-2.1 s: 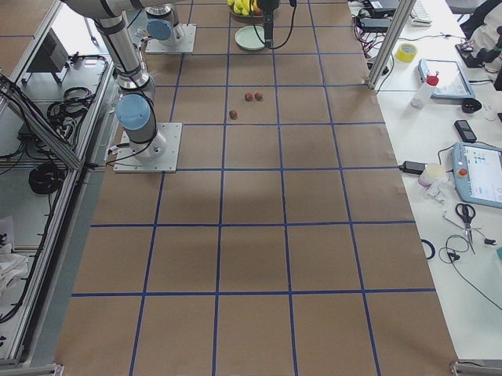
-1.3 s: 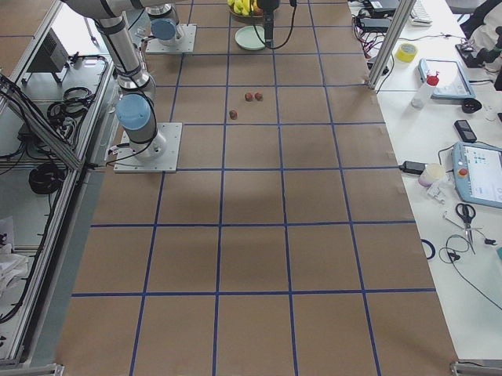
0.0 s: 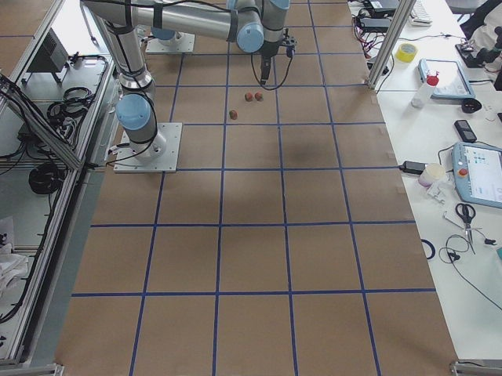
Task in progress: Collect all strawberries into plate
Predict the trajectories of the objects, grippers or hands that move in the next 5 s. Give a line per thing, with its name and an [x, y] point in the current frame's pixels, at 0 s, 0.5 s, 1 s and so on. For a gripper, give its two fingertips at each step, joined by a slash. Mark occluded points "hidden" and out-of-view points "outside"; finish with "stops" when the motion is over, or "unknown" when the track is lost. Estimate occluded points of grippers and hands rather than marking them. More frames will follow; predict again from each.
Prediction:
red strawberry: [233, 114] [233, 114] [233, 114] [233, 114] [238, 105] [247, 88] [256, 71] stops
right gripper: [264, 85]/[264, 80] [248, 105]/[248, 100] [236, 119]/[237, 113] [235, 118]/[235, 113] [239, 108]/[239, 103] [247, 91]/[248, 87] [256, 74]/[256, 70] [257, 71]/[257, 66] [256, 74]/[257, 70] [258, 78]/[258, 73] [259, 83]/[259, 78]

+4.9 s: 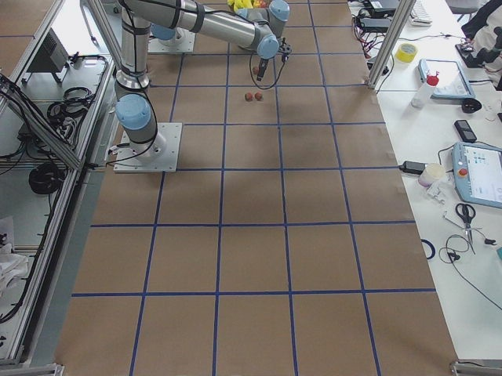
red strawberry: [258, 96] [258, 96] [258, 96] [259, 94] [260, 86] [260, 75] stops
right gripper: [259, 81]/[260, 76] [258, 89]/[259, 84] [257, 97]/[258, 92] [259, 97]/[259, 92] [260, 89]/[260, 84] [260, 78]/[260, 74] [260, 79]/[260, 74] [256, 86]/[257, 81] [253, 92]/[254, 88] [250, 97]/[251, 92] [248, 96]/[249, 91]

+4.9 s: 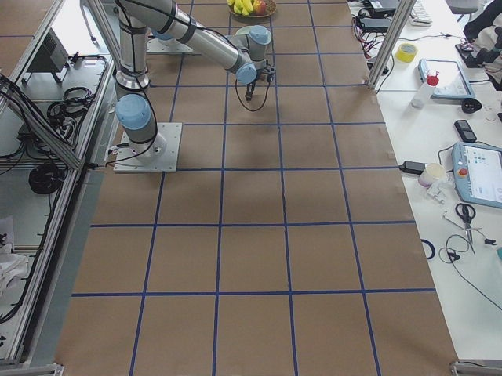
red strawberry: [249, 97] [248, 85] [248, 72] stops
right gripper: [248, 99]/[249, 95] [247, 87]/[248, 82] [247, 74]/[248, 70] [254, 75]/[255, 70] [261, 75]/[262, 70] [269, 64]/[269, 59] [278, 48]/[278, 43] stops

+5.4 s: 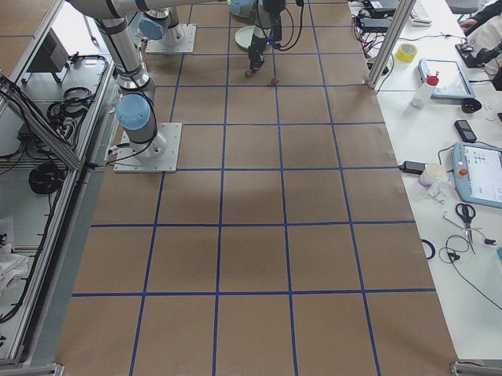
red strawberry: [254, 69] [260, 50] [258, 43] [254, 39] [252, 35] stops
left gripper: [256, 71]/[252, 67] [262, 52]/[258, 48] [263, 44]/[259, 40] [263, 39]/[259, 33] [264, 39]/[260, 32] [269, 53]/[266, 46] [275, 67]/[272, 60] [278, 76]/[275, 68] [277, 76]/[274, 70] [277, 77]/[274, 73] [273, 51]/[270, 47]

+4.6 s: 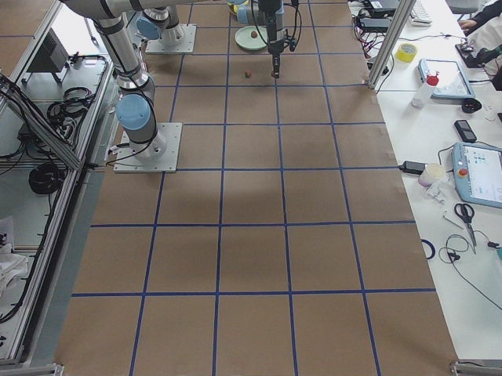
red strawberry: [275, 74] hidden hidden [257, 36] [257, 37] hidden hidden hidden hidden hidden hidden
red strawberry: [248, 74] [248, 74] [248, 74] [248, 74] [248, 74] [248, 74] [248, 74] [248, 74] [248, 74] [249, 74] [253, 55]
left gripper: [277, 78]/[274, 73] [272, 47]/[269, 43] [266, 40]/[262, 35] [260, 37]/[257, 32] [263, 40]/[259, 33] [262, 52]/[256, 44] [260, 65]/[251, 56] [256, 72]/[249, 63] [253, 79]/[247, 70] [252, 77]/[247, 72] [255, 58]/[251, 54]

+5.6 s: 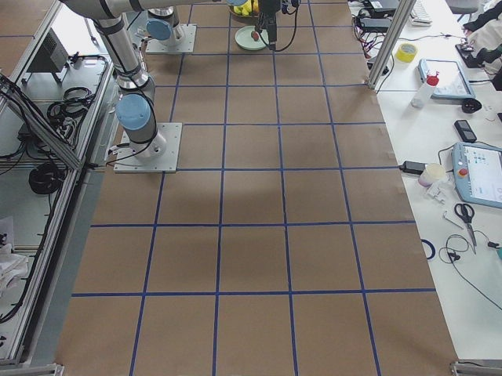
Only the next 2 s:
red strawberry: [258, 31] [255, 35] [253, 38] [250, 41] [248, 44]

